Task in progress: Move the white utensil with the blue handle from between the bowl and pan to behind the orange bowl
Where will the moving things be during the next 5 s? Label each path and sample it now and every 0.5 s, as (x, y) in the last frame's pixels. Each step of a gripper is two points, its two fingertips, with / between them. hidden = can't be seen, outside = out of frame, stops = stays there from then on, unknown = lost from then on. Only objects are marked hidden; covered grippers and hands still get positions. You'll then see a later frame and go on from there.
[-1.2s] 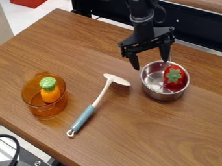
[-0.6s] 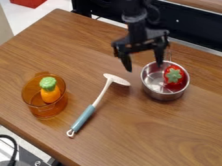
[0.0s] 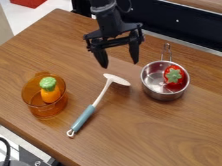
white utensil with blue handle: (97, 102) (97, 102) (97, 102) (97, 102) (97, 102) (97, 102) (99, 90) (106, 65) (103, 46) (98, 42) (91, 43)
black robot gripper: (105, 68)/(136, 64) (88, 87)/(117, 88) (80, 100)/(107, 106) (76, 112)/(102, 121) (80, 116)/(100, 122) (85, 115)/(97, 119) (92, 104)/(102, 106) (101, 79)/(112, 79) (97, 59)/(108, 60) (88, 52)/(96, 55) (78, 51)/(84, 55)

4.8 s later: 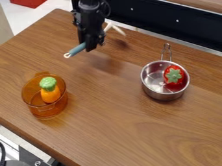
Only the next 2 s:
white utensil with blue handle: (94, 39) (85, 48) (81, 52) (76, 54) (71, 55)
black robot gripper: (83, 47)/(89, 52) (72, 56)/(76, 61) (67, 62)/(72, 67) (59, 61)/(69, 69) (52, 61)/(66, 72)

